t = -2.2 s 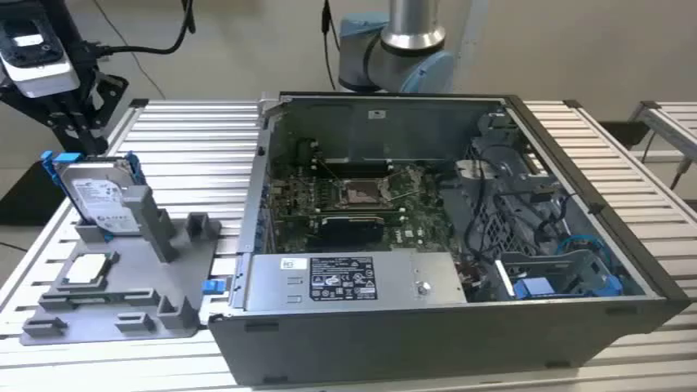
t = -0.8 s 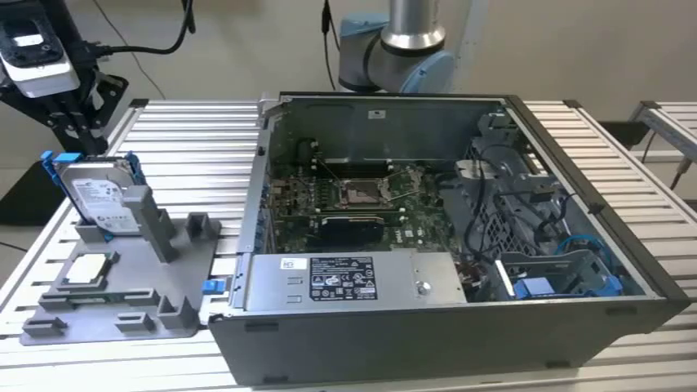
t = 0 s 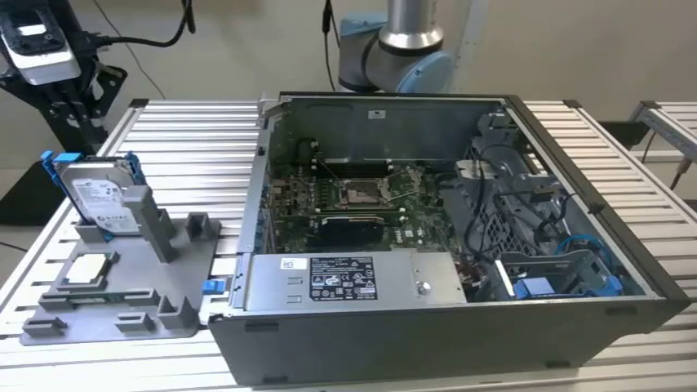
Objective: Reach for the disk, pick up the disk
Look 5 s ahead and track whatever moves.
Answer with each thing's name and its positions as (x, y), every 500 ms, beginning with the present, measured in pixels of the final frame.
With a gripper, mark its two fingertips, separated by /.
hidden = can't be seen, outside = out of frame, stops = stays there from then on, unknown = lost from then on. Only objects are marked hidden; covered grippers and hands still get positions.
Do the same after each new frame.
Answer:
gripper: (99, 139)/(99, 139) (84, 140)/(84, 140) (72, 141)/(72, 141) (64, 141)/(64, 141) stops

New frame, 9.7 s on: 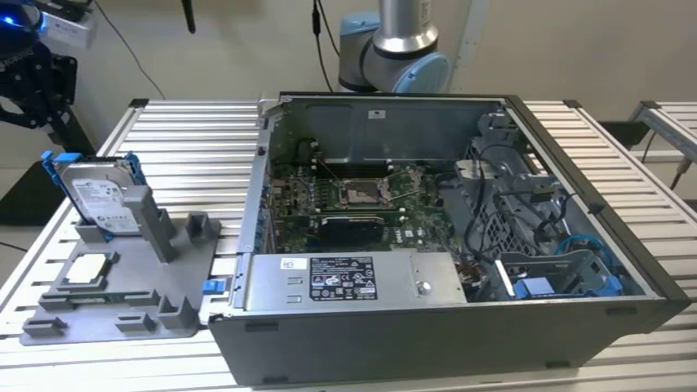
gripper: (66, 142)/(66, 142) (66, 142)/(66, 142) (65, 142)/(65, 142) (64, 142)/(64, 142) (64, 142)/(64, 142) (64, 142)/(64, 142) (76, 114)/(39, 156) stops

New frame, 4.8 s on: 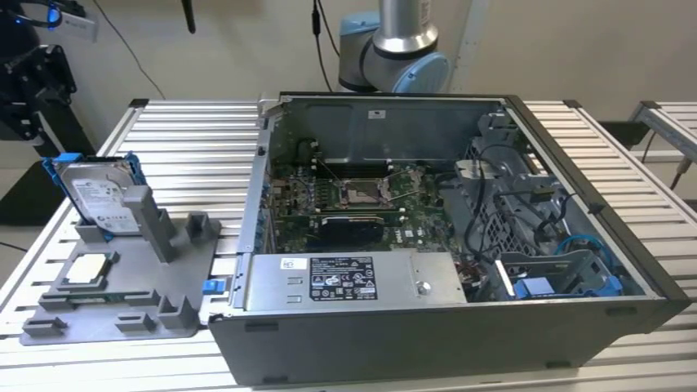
gripper: (76, 116)/(40, 158) (78, 120)/(43, 162) (79, 121)/(43, 163) (79, 121)/(44, 163) (80, 123)/(45, 165) (81, 125)/(46, 167) (82, 127)/(48, 170) (84, 130)/(50, 172) (85, 132)/(52, 175) (88, 135)/(55, 177) (91, 138)/(59, 180)

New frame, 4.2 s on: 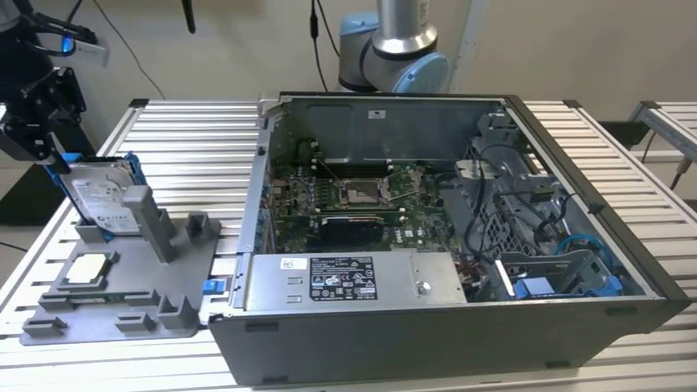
gripper: (86, 134)/(53, 176) (89, 136)/(57, 178) (92, 139)/(60, 181) (94, 144)/(63, 186) (97, 149)/(67, 191) (99, 152)/(70, 195) (100, 156)/(72, 198) (102, 158)/(74, 200) (103, 161)/(76, 203) stops

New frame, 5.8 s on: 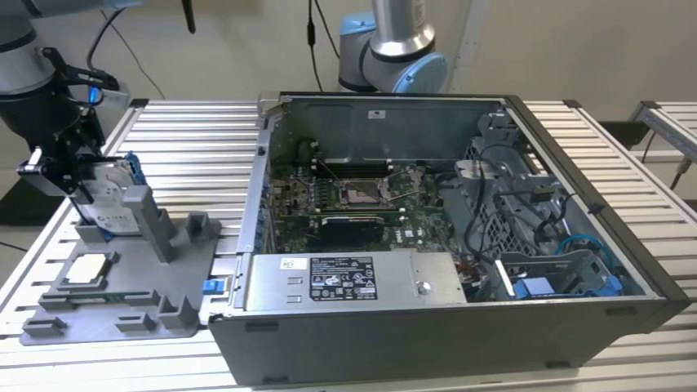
gripper: (106, 165)/(79, 207) (100, 183)/(91, 196) (97, 191)/(97, 191) stops

